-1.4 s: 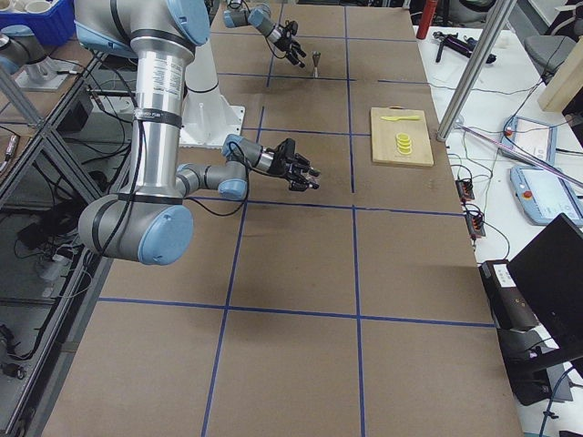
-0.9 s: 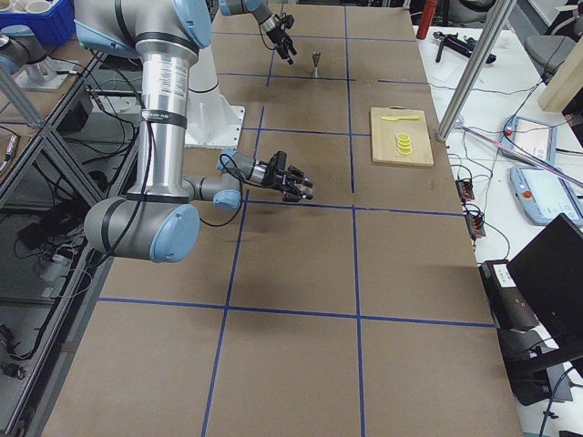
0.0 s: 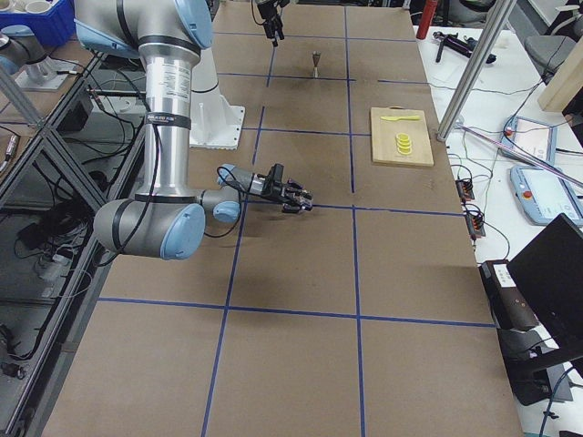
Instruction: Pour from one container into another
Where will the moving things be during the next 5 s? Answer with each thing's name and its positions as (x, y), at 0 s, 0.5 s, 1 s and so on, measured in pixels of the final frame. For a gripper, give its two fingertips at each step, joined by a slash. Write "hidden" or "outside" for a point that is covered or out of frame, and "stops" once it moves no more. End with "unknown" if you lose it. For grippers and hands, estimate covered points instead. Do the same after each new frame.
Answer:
robot's left gripper: (281, 43)/(275, 49) (282, 41)/(276, 47) (282, 41)/(276, 47) (283, 42)/(277, 48) (282, 42)/(276, 48) (283, 41)/(276, 47) (287, 36)/(280, 42) (298, 27)/(290, 33) (313, 14)/(304, 23) outside/(316, 10) outside
robot's right gripper: (313, 199)/(312, 209) (311, 202)/(310, 212) (311, 201)/(310, 212) (310, 196)/(308, 214) (309, 196)/(307, 214) (303, 194)/(301, 213) (289, 192)/(288, 211) (271, 190)/(270, 210) (267, 184)/(264, 204) (271, 184)/(270, 205) (281, 192)/(285, 215)

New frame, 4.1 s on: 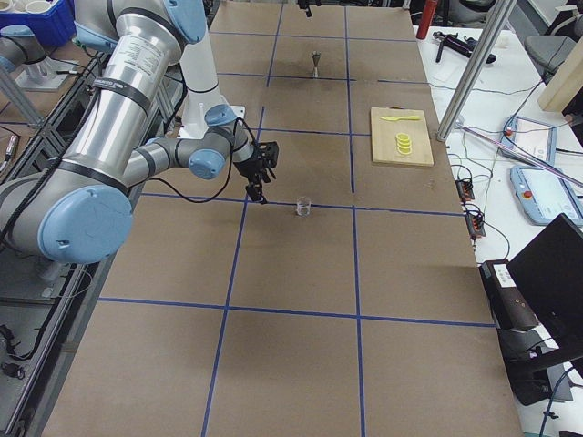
robot's left gripper: (317, 9)/(308, 19) outside/(319, 8) outside outside outside outside outside stops
robot's right gripper: (268, 184)/(265, 204) (274, 184)/(273, 206) (283, 196)/(288, 220) (293, 224)/(300, 253) (298, 235)/(305, 265) (302, 246)/(308, 277) (302, 256)/(306, 288) (305, 257)/(306, 289) (319, 277)/(318, 310) (324, 281)/(321, 315) (321, 278)/(316, 311)

